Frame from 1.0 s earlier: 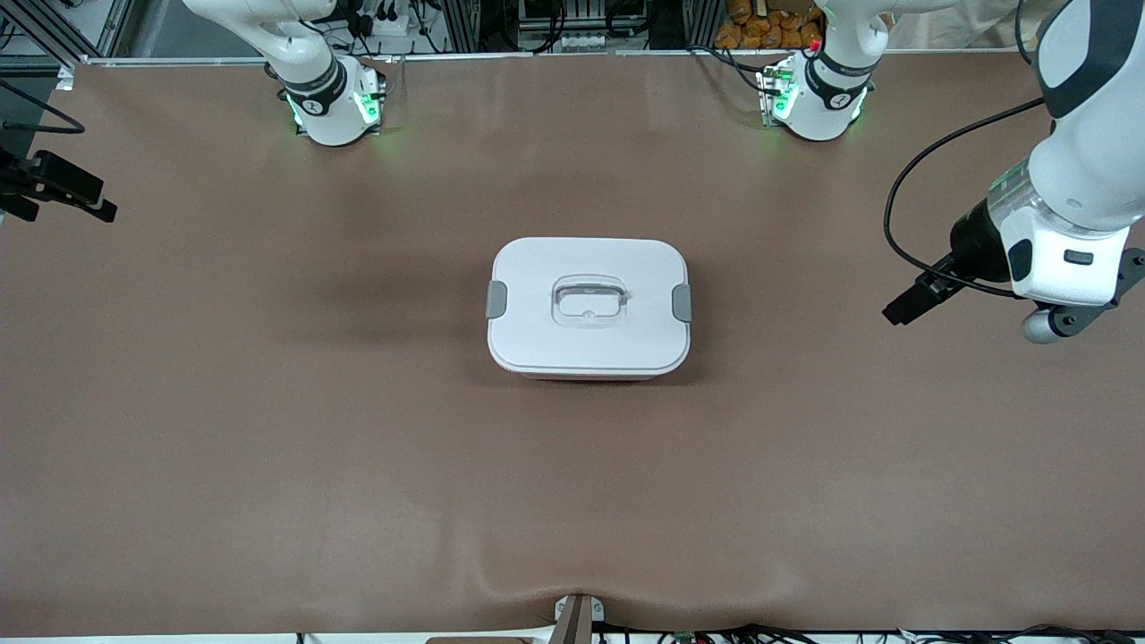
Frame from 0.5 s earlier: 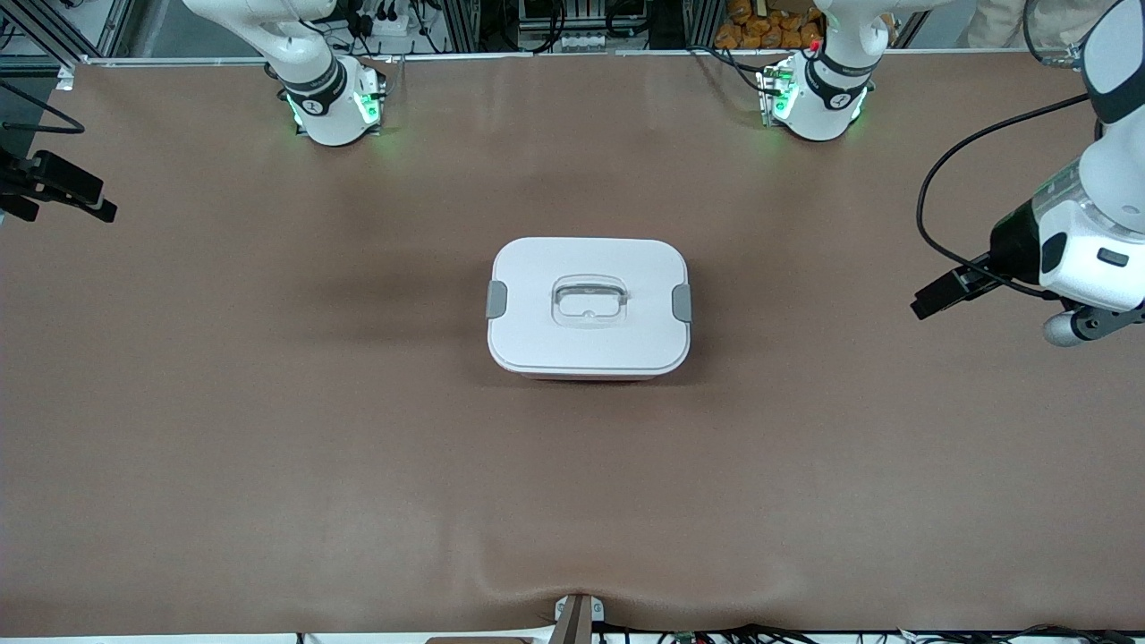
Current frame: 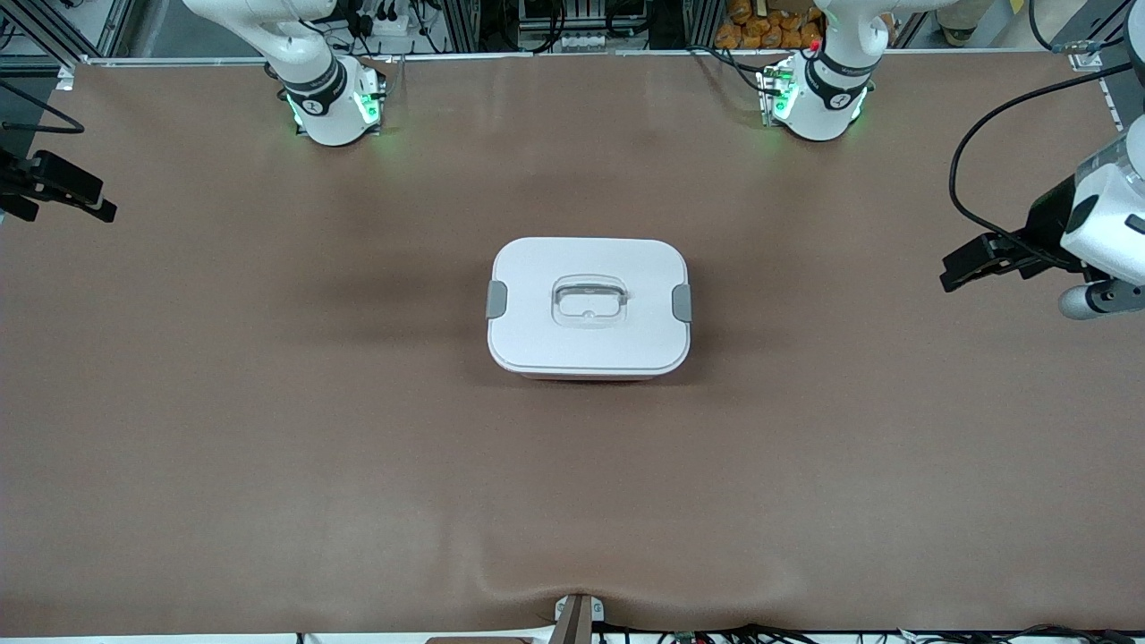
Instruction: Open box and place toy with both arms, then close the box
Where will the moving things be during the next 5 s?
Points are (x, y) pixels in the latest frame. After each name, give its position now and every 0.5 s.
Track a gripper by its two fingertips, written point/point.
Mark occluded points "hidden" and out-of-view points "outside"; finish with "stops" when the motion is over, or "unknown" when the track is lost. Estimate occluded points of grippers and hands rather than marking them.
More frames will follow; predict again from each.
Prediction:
robot's left gripper: (947, 285)/(1018, 273) (979, 267)/(1053, 255) (976, 240)/(1052, 233) (1000, 229)/(1077, 225) (1015, 222)/(1093, 221) (1029, 224)/(1107, 223) (1010, 207)/(1087, 205) (1007, 211)/(1085, 211) (1002, 215)/(1077, 207) (994, 214)/(1066, 207) (992, 213)/(1064, 205)

